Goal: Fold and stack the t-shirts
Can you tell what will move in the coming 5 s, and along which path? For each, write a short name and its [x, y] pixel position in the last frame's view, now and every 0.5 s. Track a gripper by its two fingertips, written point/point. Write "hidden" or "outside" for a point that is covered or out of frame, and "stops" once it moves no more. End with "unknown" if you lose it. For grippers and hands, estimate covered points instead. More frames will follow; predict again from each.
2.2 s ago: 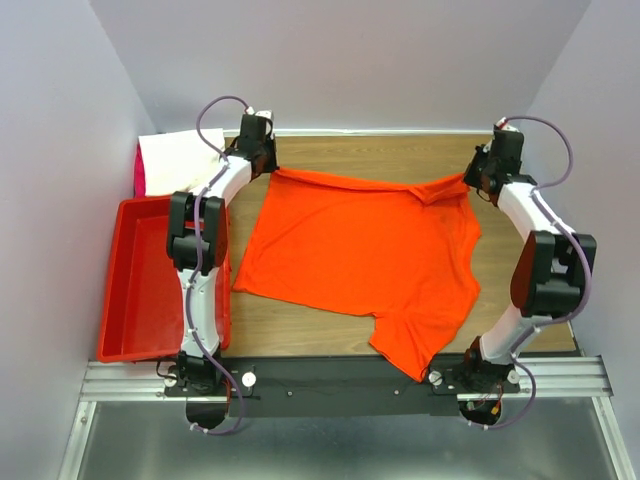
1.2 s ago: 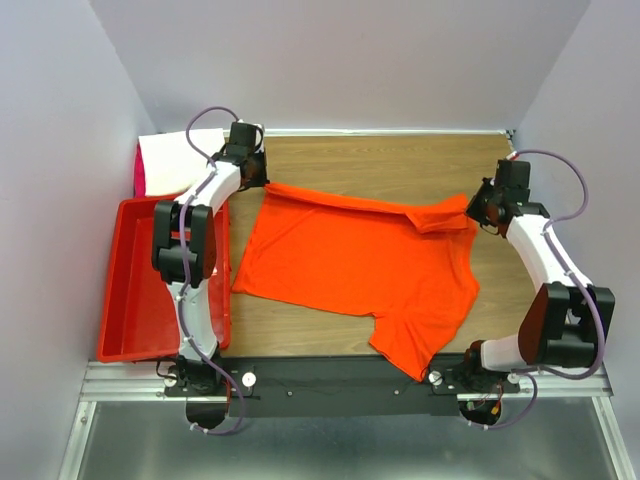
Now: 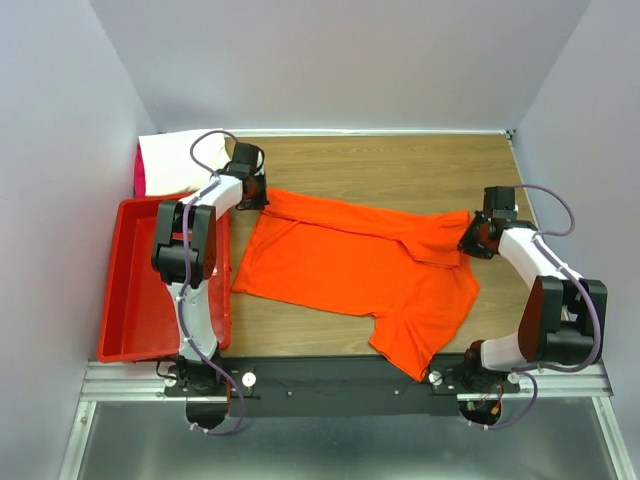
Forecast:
robot's left gripper: [262, 207]/[262, 207] [247, 194]/[261, 192] [279, 188]/[283, 187] [278, 198]/[281, 198] [276, 198]/[279, 197] [275, 197]/[283, 196] [269, 174]/[293, 171] [224, 194]/[255, 189] [212, 211]/[243, 204] stops
robot's right gripper: [459, 247]/[465, 251] [469, 203]/[484, 214] [467, 205]/[476, 216] [461, 209]/[467, 216] [477, 217]/[477, 217] [475, 222]/[478, 226] [452, 198]/[462, 204] [409, 244]/[422, 246] [410, 252]/[418, 253] [412, 247]/[412, 247] [400, 244]/[400, 244]

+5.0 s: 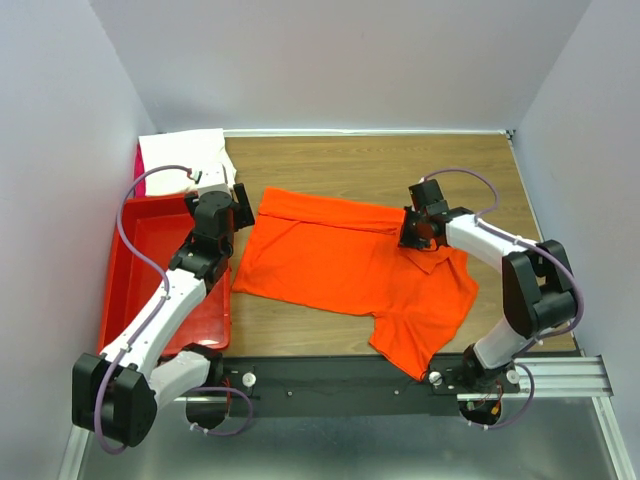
orange t-shirt: [370, 269] [370, 269] [370, 269] [370, 269] [370, 269] [370, 269] [370, 269] [370, 269] [371, 267] [379, 253] [392, 231]
robot's left gripper: [212, 209]/[243, 202] [212, 209]/[244, 202] [212, 209]/[244, 202] [212, 209]/[244, 202] [213, 208]/[244, 202] [213, 209]/[244, 202] [214, 209]/[245, 203] [247, 190]/[273, 188] [274, 207]/[295, 205] [281, 197]/[300, 194] [278, 183]/[301, 179]
robot's right gripper: [399, 244]/[400, 244] [417, 238]/[427, 242] [434, 261]/[443, 267] [429, 270]/[435, 274] [431, 268]/[431, 268] [433, 274]/[433, 274] [433, 281]/[435, 282] [464, 220]/[472, 226] [463, 230]/[466, 237] [469, 207]/[472, 213] [477, 179]/[482, 187]

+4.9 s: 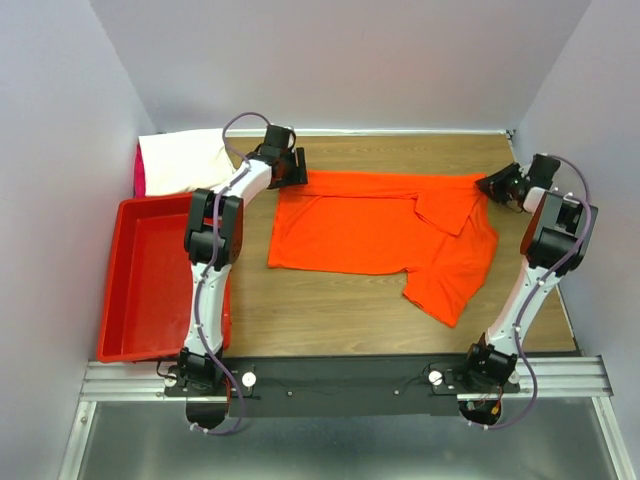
robot's left gripper: [284, 184]/[305, 181] [259, 188]/[285, 185] [253, 259]/[278, 256] [259, 258]/[281, 256] [259, 262]/[278, 261] [273, 262]/[275, 262] stops
robot's right gripper: [477, 181]/[480, 187] [458, 187]/[467, 193] [441, 244]/[452, 248] [442, 252]/[453, 257] [442, 252]/[453, 257] [444, 251]/[456, 256] [468, 260]/[480, 268] [482, 261]/[490, 270] [489, 270]/[491, 272] [497, 264]/[504, 272] [489, 277]/[496, 285]

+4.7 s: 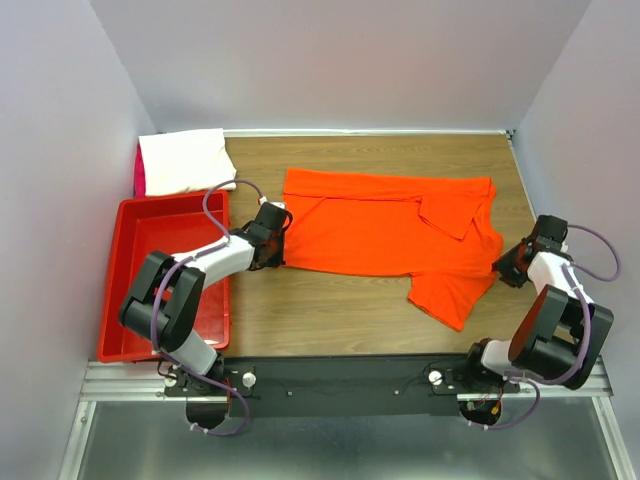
orange t-shirt: [397, 234] [397, 234] [397, 234] [397, 231] [397, 222] [396, 216] stops
robot's left gripper: [275, 261]/[275, 261] [275, 261]/[275, 261] [275, 261]/[275, 261] [277, 264]/[277, 264] [278, 235]/[278, 235] [278, 222]/[278, 222] [277, 222]/[277, 222] [279, 214]/[279, 214] [265, 215]/[287, 214] [242, 205]/[273, 202] [226, 224]/[256, 220]
robot's right gripper: [494, 270]/[501, 278] [489, 276]/[496, 285] [488, 277]/[491, 281] [499, 269]/[499, 269] [499, 246]/[499, 246] [498, 232]/[498, 232] [498, 226]/[498, 226] [497, 228]/[497, 228] [490, 222]/[500, 231] [451, 229]/[470, 238] [433, 266]/[447, 270]

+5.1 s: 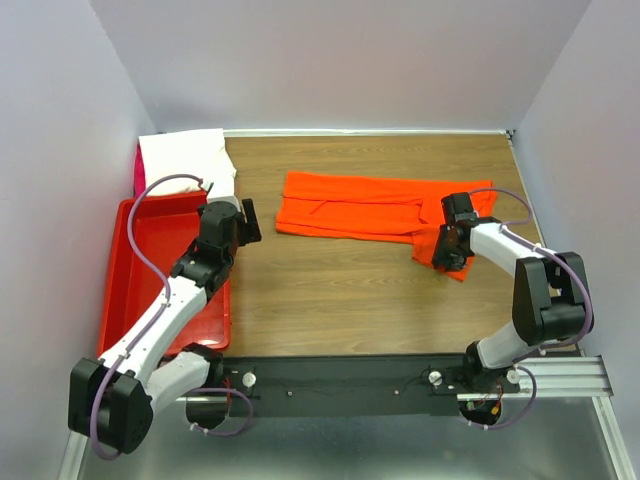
robot's left gripper: [227, 223]/[254, 219] [229, 220]/[253, 216] [229, 221]/[254, 217] [229, 222]/[255, 219] [229, 222]/[256, 219] [252, 230]/[277, 228] [271, 222]/[293, 218] [250, 213]/[276, 210] [243, 216]/[270, 213] stops
robot's right gripper: [435, 266]/[445, 270] [443, 244]/[443, 244] [440, 204]/[440, 204] [436, 183]/[437, 183] [438, 181]/[457, 186] [481, 218]/[490, 230] [366, 215]/[378, 222] [328, 211]/[339, 222] [328, 208]/[338, 222] [330, 210]/[333, 215] [331, 211]/[336, 219]

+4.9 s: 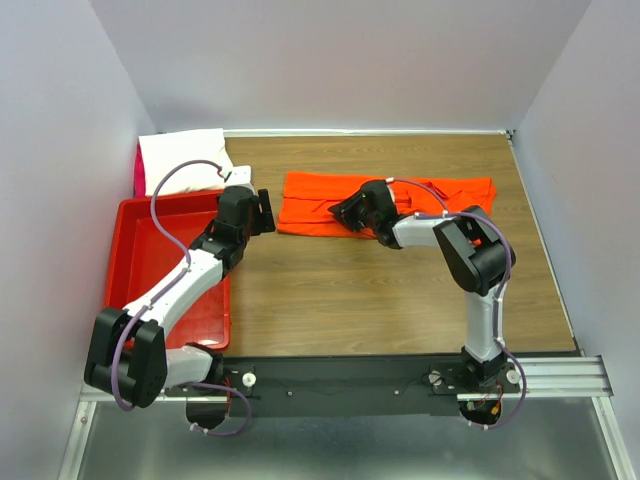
robot's left gripper: [244, 216]/[271, 213] [245, 216]/[271, 213] [245, 216]/[272, 213] [245, 216]/[272, 213] [245, 216]/[272, 213] [246, 216]/[272, 213] [246, 217]/[273, 214] [255, 222]/[281, 221] [298, 215]/[308, 215] [298, 206]/[307, 206] [285, 189]/[298, 189]
robot's right gripper: [329, 209]/[334, 216] [335, 214]/[340, 222] [337, 217]/[342, 226] [338, 216]/[343, 223] [338, 216]/[341, 220] [338, 213]/[338, 213] [339, 200]/[339, 200] [335, 186]/[345, 195] [343, 195]/[355, 199] [349, 216]/[361, 218] [360, 219]/[371, 222]

